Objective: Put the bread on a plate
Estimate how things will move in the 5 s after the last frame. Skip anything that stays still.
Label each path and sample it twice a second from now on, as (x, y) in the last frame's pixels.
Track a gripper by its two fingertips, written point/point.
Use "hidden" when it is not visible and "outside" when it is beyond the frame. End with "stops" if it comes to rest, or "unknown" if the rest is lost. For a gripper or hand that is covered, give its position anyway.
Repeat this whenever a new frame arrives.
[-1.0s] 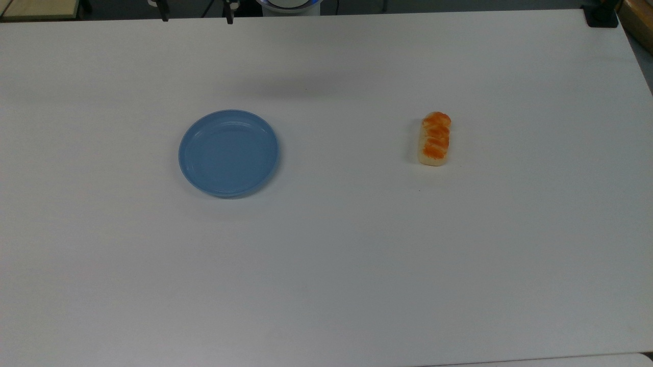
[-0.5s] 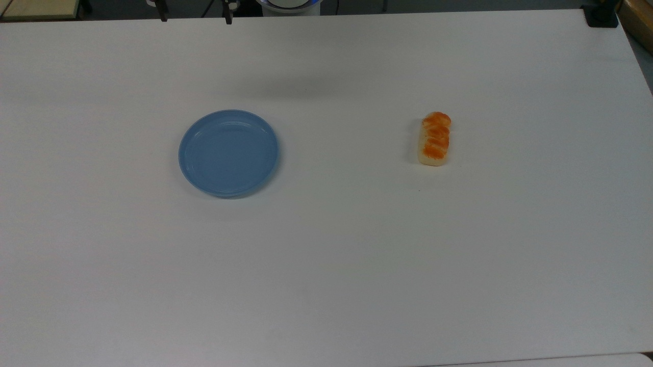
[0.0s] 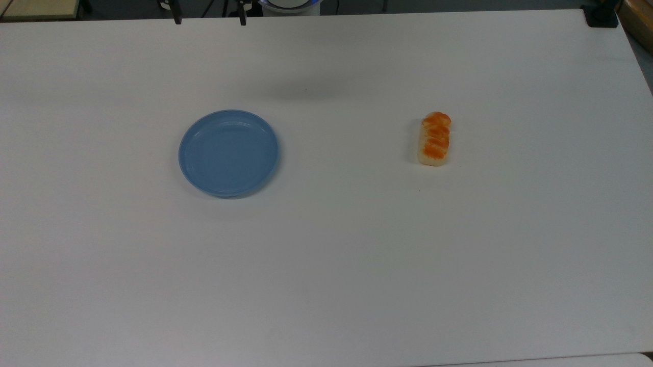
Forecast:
gripper: (183, 24)/(242, 26) (189, 25)/(247, 27) (195, 27)/(253, 29) (205, 32)/(262, 33) (214, 38)/(270, 37) (283, 65)/(335, 64) (370, 96)/(418, 96) (401, 110)/(445, 113) (418, 133)/(461, 136) (426, 136)/(467, 140) (440, 140)/(452, 141)

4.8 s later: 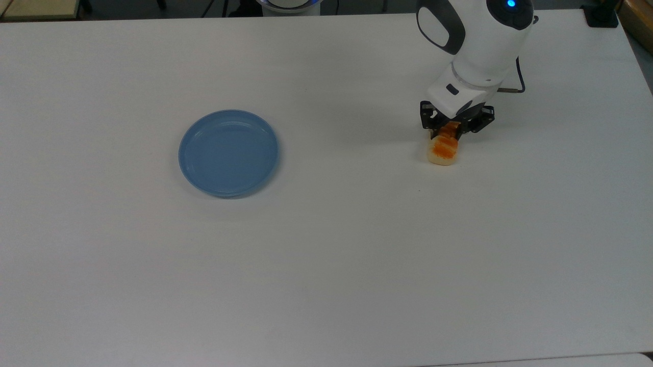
golden bread roll: (446, 140) (431, 142) (359, 144) (292, 130) (251, 136) (239, 150) (237, 156) stops
gripper: (435, 138)/(458, 141) (428, 141)/(435, 142) (357, 145)/(364, 146) (283, 121)/(290, 121) (244, 129)/(251, 130) (234, 152)/(240, 153) (228, 152)/(244, 154) (208, 147)/(252, 152) (174, 96)/(225, 106) (155, 33)/(212, 48) (162, 32)/(220, 41)

